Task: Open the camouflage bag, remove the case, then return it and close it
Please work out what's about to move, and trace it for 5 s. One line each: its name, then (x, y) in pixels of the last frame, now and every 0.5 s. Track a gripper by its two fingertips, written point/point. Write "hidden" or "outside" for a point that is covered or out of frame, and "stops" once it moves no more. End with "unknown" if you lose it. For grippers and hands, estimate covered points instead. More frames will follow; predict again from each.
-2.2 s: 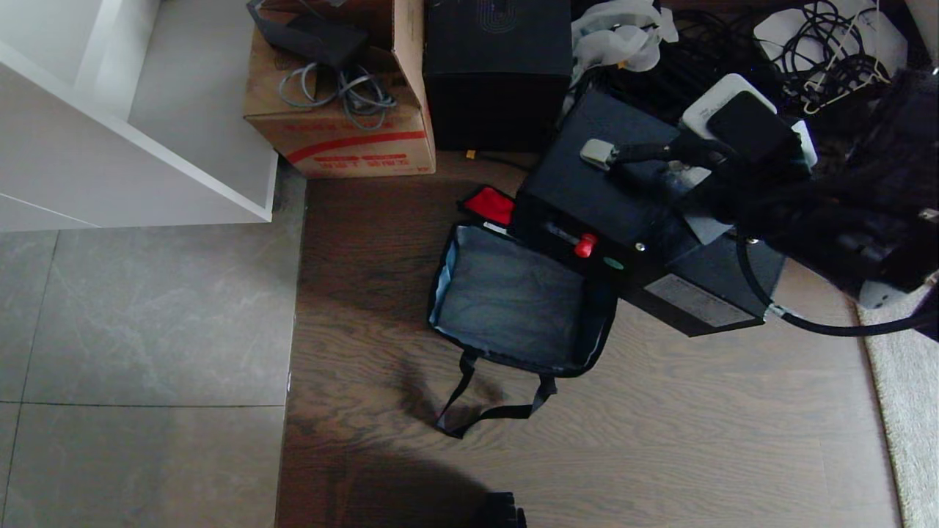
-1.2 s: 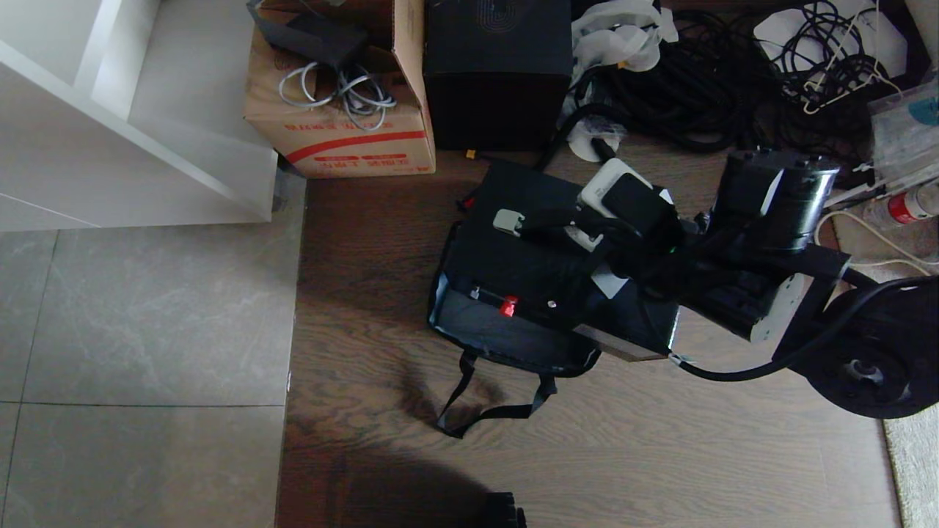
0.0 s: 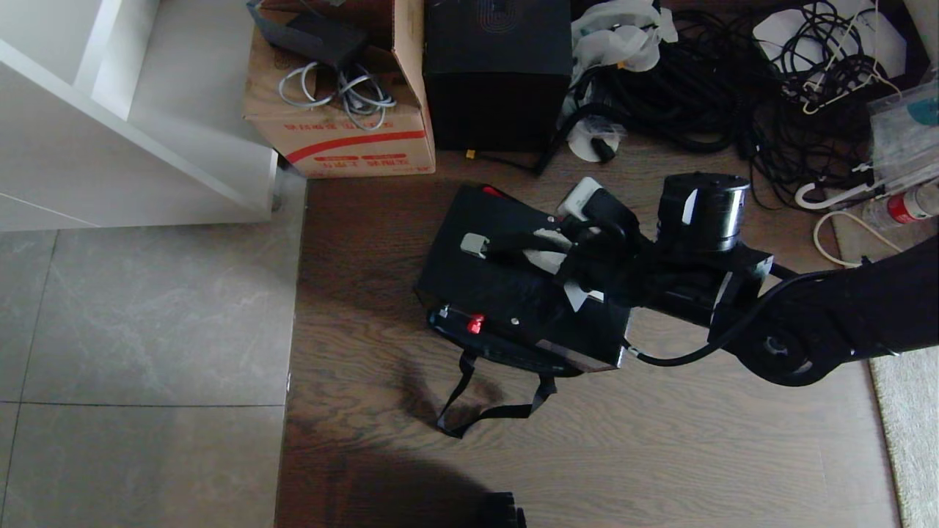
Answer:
black case with handle: (524, 280) (532, 287) (533, 282) (528, 282) (520, 286) (514, 287) (511, 292) (508, 299) stops
robot's right gripper: (516, 240)/(524, 229) (524, 247)/(531, 236) (525, 245)/(533, 234) (518, 242)/(525, 231) (510, 249)/(517, 238) (504, 250)/(511, 239) (499, 258)/(505, 247) (495, 271)/(501, 260) (497, 273)/(503, 263) (499, 270)/(505, 261) (496, 281)/(501, 272)

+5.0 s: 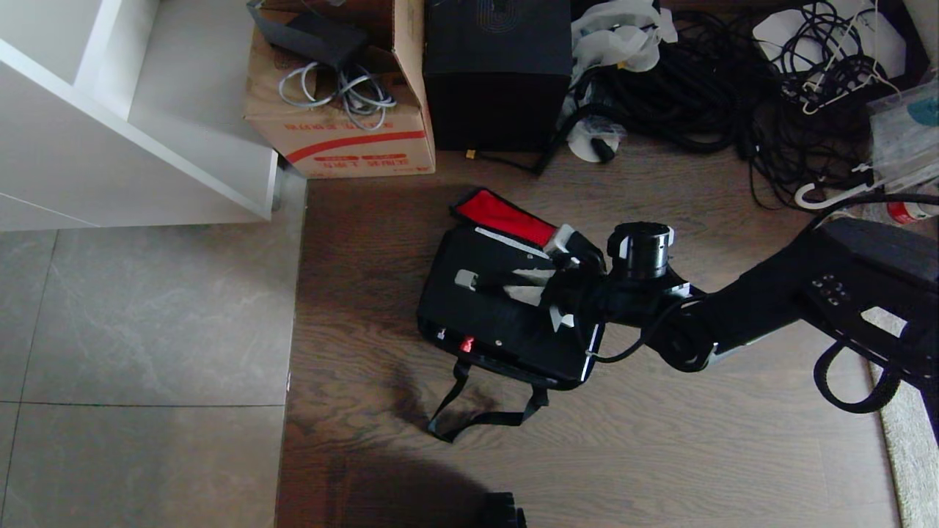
robot's right gripper: (496, 281)/(501, 272) (492, 294)/(497, 285) (491, 290)/(497, 281) (488, 305)/(501, 281) (505, 362)/(523, 317) (601, 400)/(616, 373) (730, 440)/(731, 439) (850, 497)/(851, 497) (913, 525)/(915, 524) outside outside

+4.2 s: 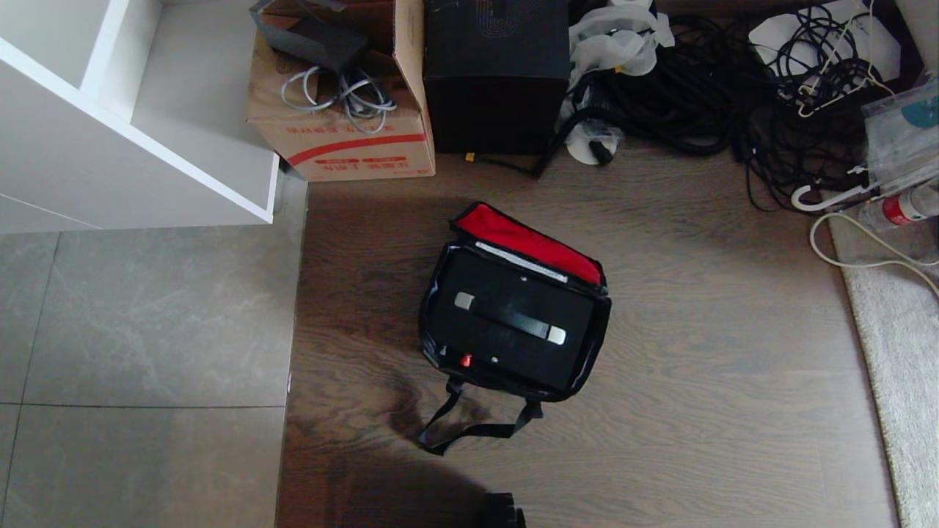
robot's right gripper: outside outside outside outside outside outside outside outside outside (713, 291)/(714, 292) (635, 250)/(654, 268)

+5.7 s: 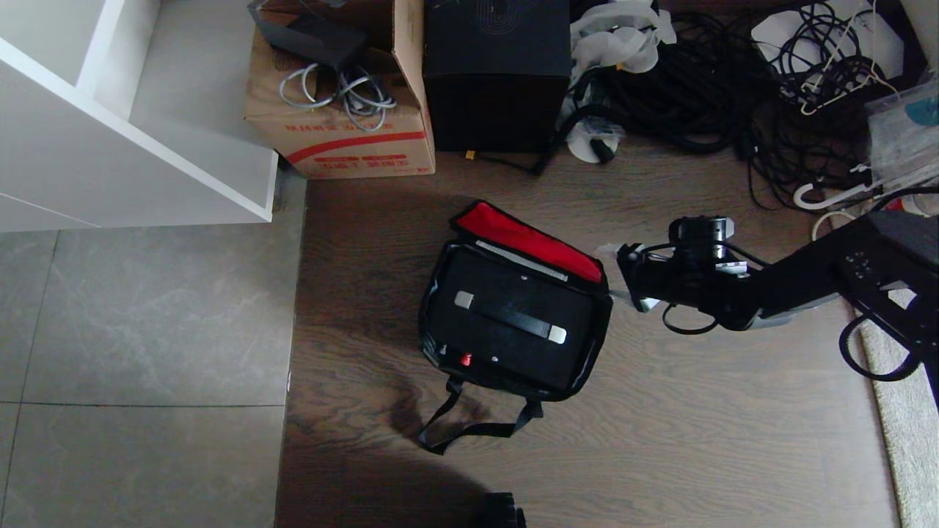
camouflage bag with red-lined lid: (515, 307) (515, 307) (515, 307) (523, 298) (530, 289) (526, 286) (511, 314) stops
robot's right gripper: (594, 248)/(612, 287) (593, 251)/(606, 279) (596, 258)/(597, 259) (612, 271)/(613, 272) (611, 244)/(624, 252) (587, 269)/(609, 282) (595, 316)/(620, 328) (641, 356)/(656, 364) (728, 445)/(724, 442) outside outside

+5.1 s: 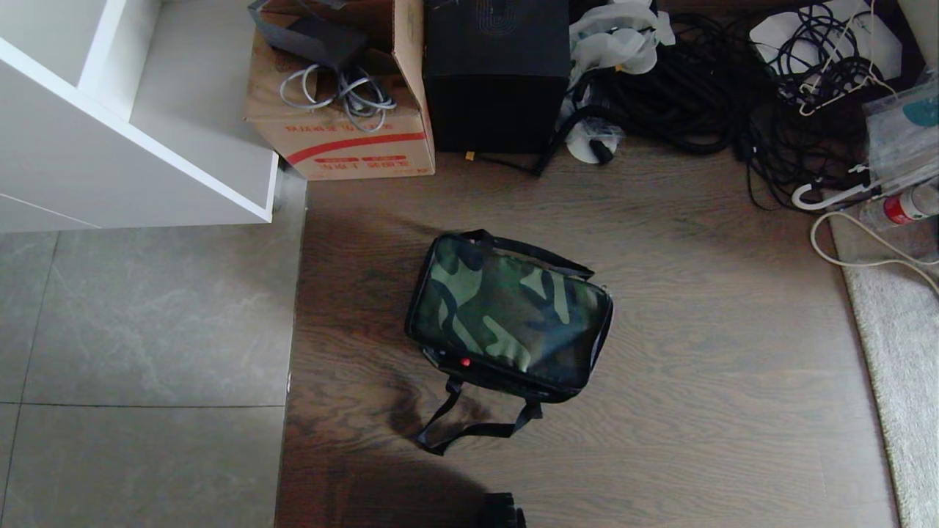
black case with handle: (512, 318) (512, 318) (512, 318) (512, 321) (510, 332) (507, 344) (505, 362) (504, 381) (502, 400) (501, 421) (500, 443)
camouflage bag with red-lined lid: (511, 315) (511, 315) (511, 315) (510, 318) (508, 329) (506, 341) (505, 358) (504, 377) (502, 397) (501, 417) (500, 439)

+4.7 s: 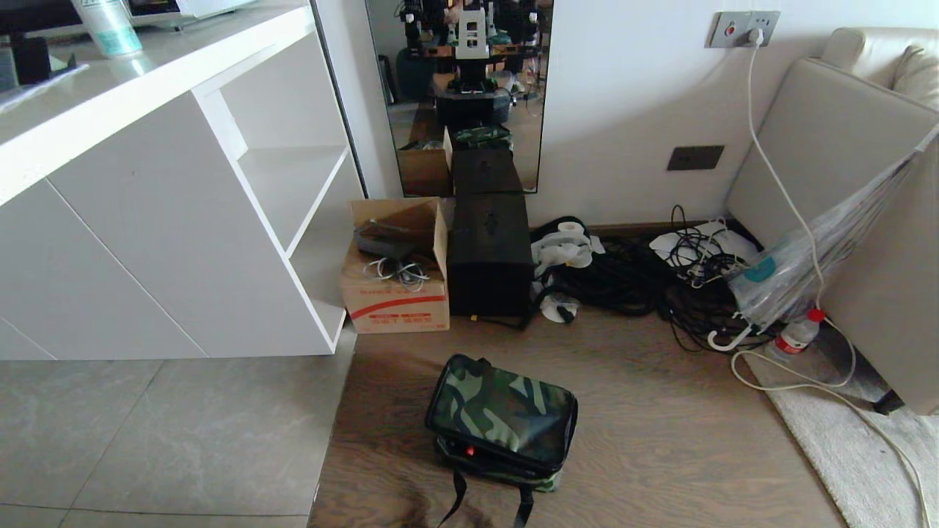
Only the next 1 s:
black case with handle: (500, 428) (500, 450) (500, 469)
camouflage bag with red-lined lid: (500, 424) (500, 446) (500, 463)

